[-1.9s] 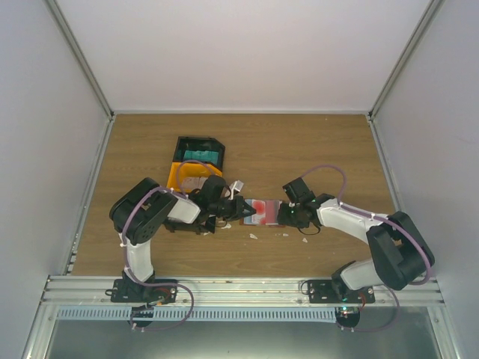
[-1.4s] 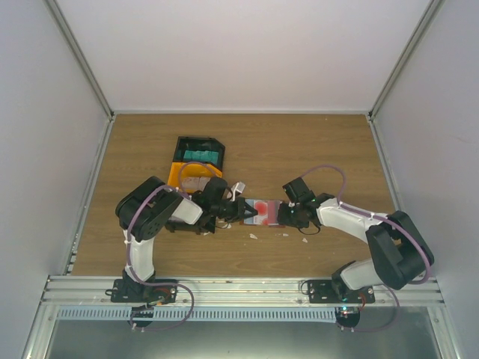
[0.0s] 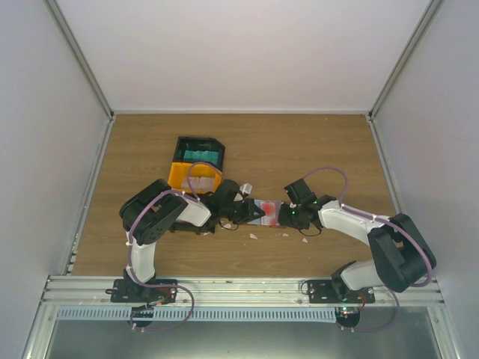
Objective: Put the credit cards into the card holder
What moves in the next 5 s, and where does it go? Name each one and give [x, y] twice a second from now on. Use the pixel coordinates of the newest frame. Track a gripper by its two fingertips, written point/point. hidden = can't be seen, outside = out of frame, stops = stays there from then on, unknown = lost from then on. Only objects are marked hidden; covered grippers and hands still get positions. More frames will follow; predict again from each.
red and white credit card: [268, 212] [268, 212] [268, 212] [268, 212] [267, 213] [262, 215] [260, 215] stops
robot's left gripper: [263, 214]/[264, 214] [262, 214]/[262, 213] [263, 213]/[264, 213] [264, 213]/[265, 213] [262, 216]/[264, 215] [257, 217]/[261, 216] [254, 217]/[257, 216] [254, 217]/[256, 217] [252, 218]/[256, 218] [249, 220]/[251, 220] [250, 216]/[251, 216]
robot's right gripper: [279, 219]/[286, 221] [281, 220]/[285, 221] [283, 220]/[284, 221] [283, 221]/[284, 221] [281, 221]/[284, 222] [280, 222]/[282, 222] [277, 218]/[282, 220] [268, 212]/[275, 212] [261, 217]/[265, 217] [261, 216]/[264, 217] [268, 214]/[275, 215]

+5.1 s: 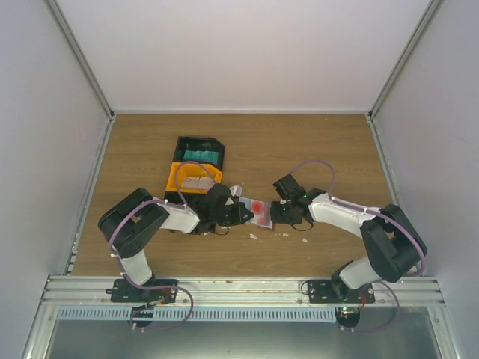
red and white credit card: hidden hidden hidden hidden hidden [204, 211] [204, 211] [204, 211] [204, 211] [207, 207] [232, 194]
robot's left gripper: [252, 215]/[252, 215] [254, 217]/[254, 217] [257, 217]/[257, 217] [258, 217]/[261, 217] [248, 215]/[259, 215] [257, 212]/[263, 212] [247, 192]/[258, 193] [190, 168]/[207, 163] [182, 172]/[198, 166] [184, 174]/[200, 168] [195, 176]/[214, 178]
robot's right gripper: [272, 216]/[280, 217] [274, 217]/[280, 218] [273, 217]/[278, 217] [272, 216]/[278, 216] [276, 207]/[285, 208] [278, 209]/[287, 210] [270, 203]/[280, 204] [211, 200]/[224, 200] [208, 204]/[218, 204] [210, 203]/[210, 203] [242, 184]/[242, 184]

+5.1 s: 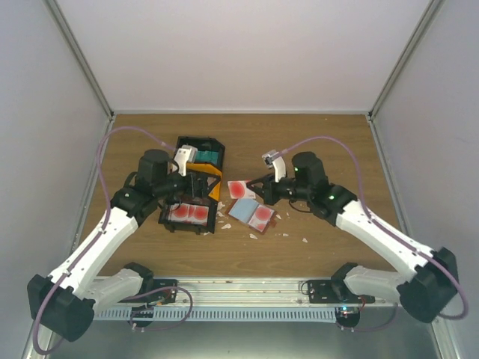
red and white credit card: [242, 189] [245, 206] [244, 213] [241, 214] [232, 199] [218, 182] [214, 181] [225, 181] [231, 176] [231, 173] [234, 173]
robot's left gripper: [200, 173]/[219, 178] [227, 181]/[232, 199] [242, 205]/[243, 209] [243, 207]/[243, 207] [229, 189]/[229, 189] [209, 174]/[209, 174] [209, 173]/[209, 173] [220, 174]/[220, 174] [223, 169]/[223, 169] stops
robot's right gripper: [248, 185]/[248, 185] [252, 201]/[252, 201] [250, 207]/[250, 207] [250, 209]/[251, 205] [258, 203]/[273, 195] [251, 232]/[270, 218] [259, 227]/[280, 216] [253, 205]/[271, 200] [244, 173]/[252, 175] [238, 176]/[240, 177] [236, 177]/[236, 177]

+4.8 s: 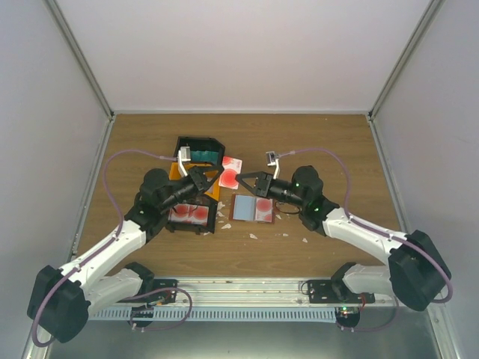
red and white credit card: [231, 173] [238, 172] [258, 189] [261, 209] [259, 208] [257, 207] [254, 206] [251, 206] [248, 206] [243, 207] [238, 208]
robot's left gripper: [222, 168]/[222, 168] [219, 173]/[223, 170] [220, 194]/[231, 189] [235, 204]/[240, 203] [233, 209]/[236, 208] [233, 211]/[236, 211] [232, 211]/[235, 211] [222, 210]/[229, 210] stops
robot's right gripper: [237, 177]/[238, 178] [238, 176]/[238, 176] [263, 193]/[263, 193] [265, 211]/[265, 211] [262, 210]/[262, 210] [261, 209]/[261, 209] [259, 207]/[259, 207] [257, 208]/[257, 208] [253, 207]/[253, 207] [249, 208]/[249, 208] [242, 209]/[242, 209]

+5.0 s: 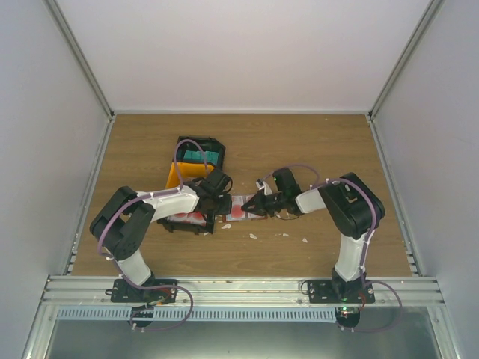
red and white credit card: [238, 208] [240, 205] [240, 207] [239, 206] [239, 206] [239, 206] [240, 206] [241, 206] [242, 205] [248, 204] [253, 203]
robot's left gripper: [223, 209]/[229, 209] [225, 207]/[233, 207] [227, 205]/[236, 204] [228, 209]/[237, 207] [228, 209]/[238, 207] [228, 209]/[238, 208] [228, 209]/[238, 208] [229, 209]/[238, 207] [236, 206]/[246, 205] [252, 197]/[265, 197] [231, 171]/[256, 174]
robot's right gripper: [242, 209]/[242, 209] [243, 201]/[247, 203] [243, 205]/[248, 205] [242, 207]/[244, 207] [243, 205]/[248, 206] [245, 206]/[248, 206] [244, 207]/[246, 206] [245, 206]/[245, 206] [246, 202]/[250, 202] [278, 184]/[286, 186] [277, 186]/[289, 188]

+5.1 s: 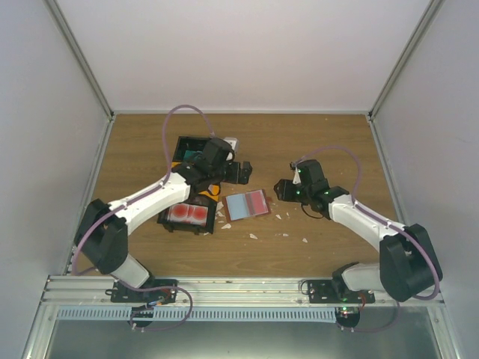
robot's left gripper: [226, 166]/[251, 170] [203, 170]/[228, 171] [191, 172]/[207, 170] [188, 183]/[204, 180] [194, 186]/[208, 181] [199, 186]/[211, 181] [201, 184]/[212, 180] [210, 183]/[219, 180] [208, 183]/[218, 181] [214, 184]/[222, 183] [216, 185]/[221, 184]
robot's right gripper: [275, 187]/[288, 189] [269, 194]/[281, 194] [265, 198]/[277, 198] [253, 186]/[265, 185] [224, 182]/[233, 180] [219, 187]/[226, 186] [218, 186]/[224, 184] [217, 186]/[223, 185] [222, 186]/[227, 185] [226, 185]/[231, 184] [226, 185]/[231, 184]

